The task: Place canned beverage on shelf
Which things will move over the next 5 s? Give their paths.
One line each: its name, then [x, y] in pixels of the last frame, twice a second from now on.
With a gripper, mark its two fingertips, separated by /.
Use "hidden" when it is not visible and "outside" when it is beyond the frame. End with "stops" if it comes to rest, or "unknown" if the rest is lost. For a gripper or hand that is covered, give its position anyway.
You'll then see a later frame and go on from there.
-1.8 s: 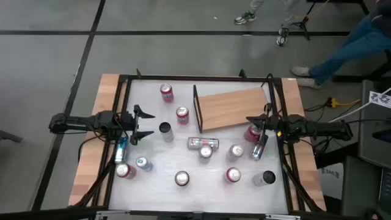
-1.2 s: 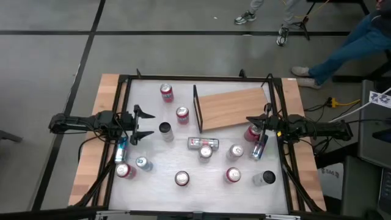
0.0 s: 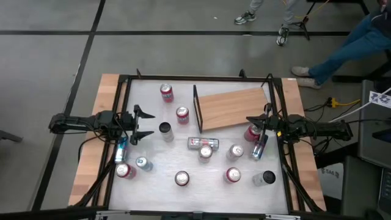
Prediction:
robot's right gripper: [246, 118]/[246, 118] [246, 118]/[246, 118] [246, 122]/[246, 122] [246, 123]/[247, 119] [246, 126]/[247, 116] [251, 123]/[251, 112] [253, 118]/[252, 107] [244, 115]/[245, 103] [245, 112]/[246, 100] [245, 112]/[246, 98] [243, 117]/[244, 100]

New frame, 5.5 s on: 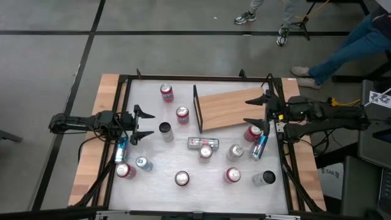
robot's right gripper: [243, 120]/[245, 104] [244, 126]/[248, 112] [251, 129]/[259, 116] [252, 130]/[261, 118] [251, 133]/[259, 122] [251, 137]/[258, 125] [249, 137]/[255, 125] [250, 137]/[257, 125] [252, 138]/[257, 128] [251, 140]/[254, 129] [257, 134]/[259, 123]

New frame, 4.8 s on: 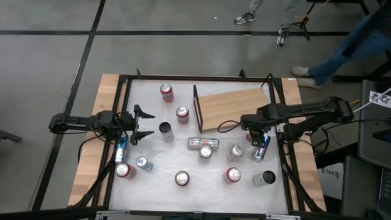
red soda can: [254, 134] [257, 123] [261, 115] [264, 113] [265, 112] [265, 111] stops
robot's right gripper: [255, 137]/[257, 126] [259, 126]/[262, 114] [264, 117]/[265, 105] [265, 116]/[266, 105] [267, 115]/[268, 104] [267, 114]/[268, 103] [268, 115]/[268, 102] [268, 115]/[268, 102] [266, 112]/[267, 98] [269, 108]/[270, 93] [256, 108]/[260, 96]

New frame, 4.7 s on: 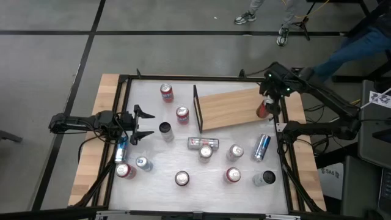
white can with black top: [166, 132] [166, 132] [166, 132] [166, 132] [166, 132] [166, 132] [167, 132] [167, 132] [168, 132] [169, 133] [174, 122]
robot's left gripper: [155, 118]/[154, 132] [153, 114]/[152, 129] [148, 105]/[148, 118] [156, 109]/[155, 122] [167, 117]/[168, 132] [163, 120]/[165, 134] [161, 123]/[164, 136] [166, 125]/[169, 138] [167, 125]/[170, 136] [168, 126]/[170, 135] [173, 116]/[174, 126]
robot's right gripper: [264, 107]/[266, 93] [254, 108]/[258, 96] [250, 102]/[254, 91] stops

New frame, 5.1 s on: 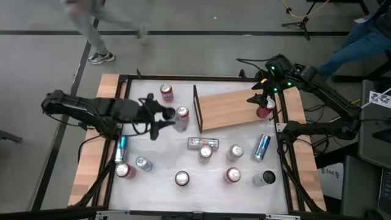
white can with black top: [175, 119] [189, 105] [204, 91] [209, 87] [208, 90] stops
robot's left gripper: [173, 110]/[175, 120] [187, 83]/[190, 93] [209, 75]/[212, 83] [208, 79]/[212, 86] [207, 83]/[210, 89] stops

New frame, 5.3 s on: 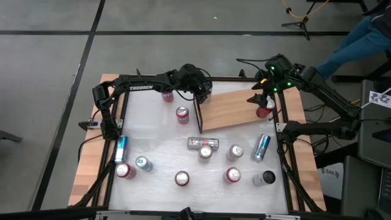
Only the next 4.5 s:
robot's left gripper: [206, 85]/[210, 93] [205, 84]/[211, 94] [205, 80]/[211, 91] [201, 70]/[207, 81] [185, 70]/[191, 83] [166, 95]/[173, 107] [158, 121]/[165, 133] [143, 143]/[153, 152] [138, 156]/[150, 164] [136, 157]/[148, 167]
robot's right gripper: [248, 101]/[252, 89] [248, 101]/[252, 89] [248, 101]/[252, 89] [248, 101]/[252, 89] [248, 101]/[252, 90] [244, 106]/[247, 94] [238, 120]/[240, 105] [239, 128]/[240, 112] stops

